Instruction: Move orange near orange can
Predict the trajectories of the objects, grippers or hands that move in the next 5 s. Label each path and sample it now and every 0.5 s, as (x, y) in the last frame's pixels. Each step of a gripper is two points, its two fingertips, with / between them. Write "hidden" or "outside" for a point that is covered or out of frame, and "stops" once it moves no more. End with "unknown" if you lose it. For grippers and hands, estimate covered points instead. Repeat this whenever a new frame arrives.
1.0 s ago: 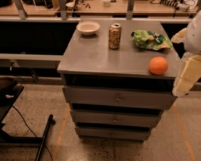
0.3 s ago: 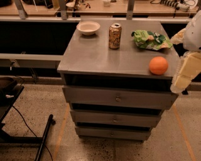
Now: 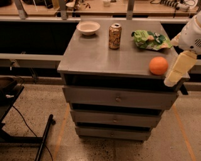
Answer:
orange fruit: (158, 66) (158, 66) (158, 66) (158, 66) (158, 65) (160, 59) (158, 54) (153, 50) (144, 47) (134, 46) (128, 45)
robot gripper: (168, 84)/(172, 42) (161, 82)/(173, 46) (155, 83)/(171, 51) (151, 82)/(164, 54) (151, 73)/(157, 59) (153, 67)/(158, 53) (151, 61)/(156, 47) (147, 58)/(151, 43) (138, 55)/(142, 40) (128, 53)/(133, 39) (122, 51)/(127, 38)

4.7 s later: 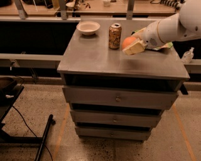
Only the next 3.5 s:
orange fruit: (131, 45) (127, 45) (123, 44) (120, 45) (120, 48) (119, 51) stops
robot gripper: (125, 52)/(129, 38) (121, 51)/(126, 38) (117, 50)/(122, 37) (113, 51)/(121, 36) (112, 55)/(125, 34) (111, 60)/(128, 32) (115, 59)/(134, 31) (120, 57)/(141, 29)

